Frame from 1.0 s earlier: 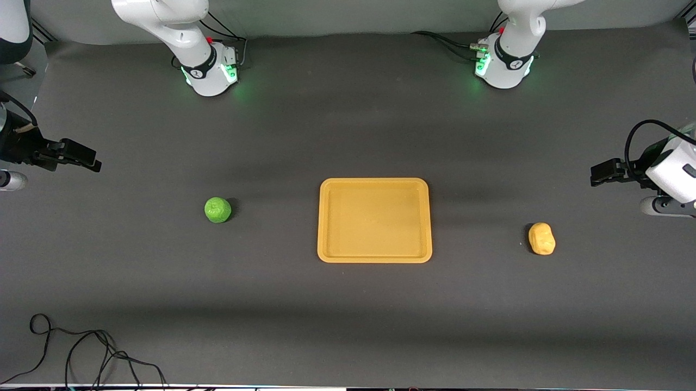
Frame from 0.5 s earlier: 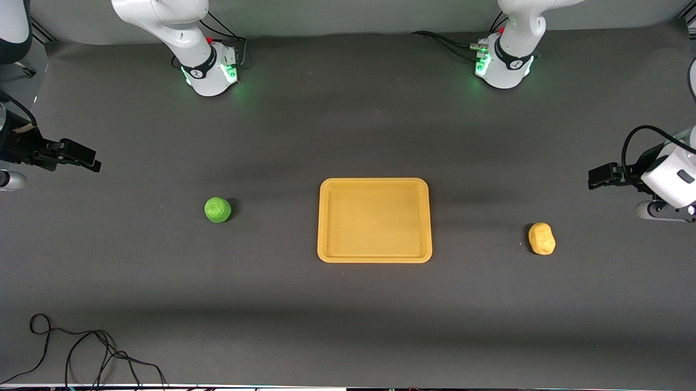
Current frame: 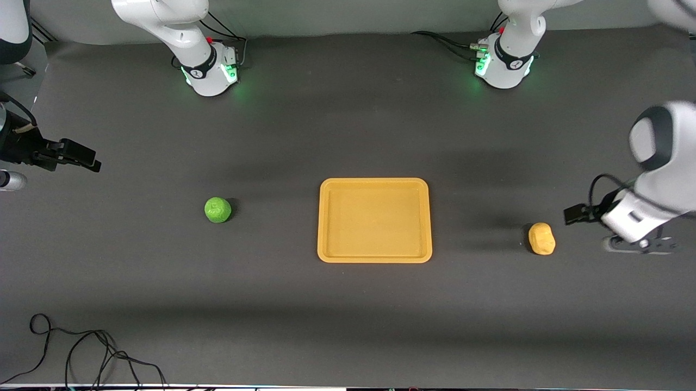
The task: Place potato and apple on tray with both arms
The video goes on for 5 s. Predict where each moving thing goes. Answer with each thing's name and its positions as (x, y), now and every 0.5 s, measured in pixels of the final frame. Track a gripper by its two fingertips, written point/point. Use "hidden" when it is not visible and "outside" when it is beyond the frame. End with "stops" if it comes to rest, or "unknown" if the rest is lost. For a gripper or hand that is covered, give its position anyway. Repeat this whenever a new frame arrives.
yellow potato: (542, 238) (542, 238) hidden hidden hidden hidden hidden hidden hidden (413, 219) (413, 219)
green apple: (217, 210) (217, 210) (217, 210) (217, 210) (217, 210) (217, 210) (217, 210) (217, 210) (217, 210) (217, 210) (202, 207)
robot's left gripper: (567, 221)/(604, 223) (530, 234)/(559, 236) (527, 236)/(545, 237) (491, 236)/(511, 235) (426, 223)/(445, 221) (401, 215)/(419, 213) (400, 218)/(420, 216) (403, 220)/(432, 216) (503, 212)/(543, 207) (581, 198)/(626, 196) (574, 192)/(618, 191)
robot's right gripper: (57, 167)/(97, 168) (56, 168)/(97, 167) (54, 169)/(96, 168) (54, 169)/(96, 168) (54, 169)/(96, 168) (106, 168)/(148, 163) (139, 184)/(176, 180) (185, 208)/(216, 205) (200, 216)/(228, 213) (205, 214)/(231, 211) (198, 214)/(219, 212)

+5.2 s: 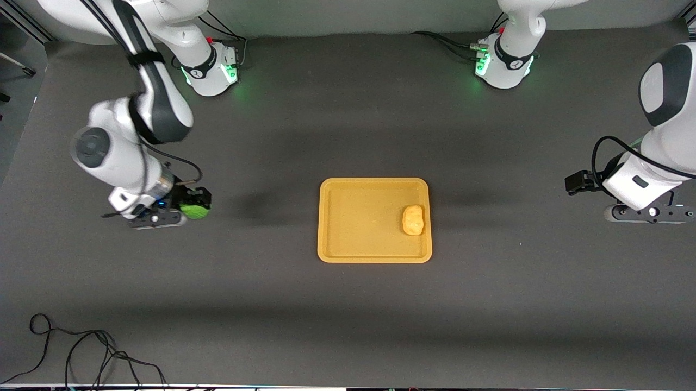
green apple: (195, 205) (170, 194) (244, 200) (325, 207) (374, 217) (372, 224) stops
robot's left gripper: (572, 191)/(615, 191) (570, 190)/(613, 191) (578, 196)/(620, 198) (590, 195)/(635, 196) stops
robot's right gripper: (183, 208)/(206, 206) (154, 196)/(182, 194) (284, 181)/(312, 184) (357, 192)/(382, 196) (361, 218)/(383, 221) (359, 225)/(380, 229) (356, 223)/(386, 227) (325, 192)/(362, 199) (176, 179)/(219, 180) (71, 171)/(114, 168) (49, 170)/(91, 169)

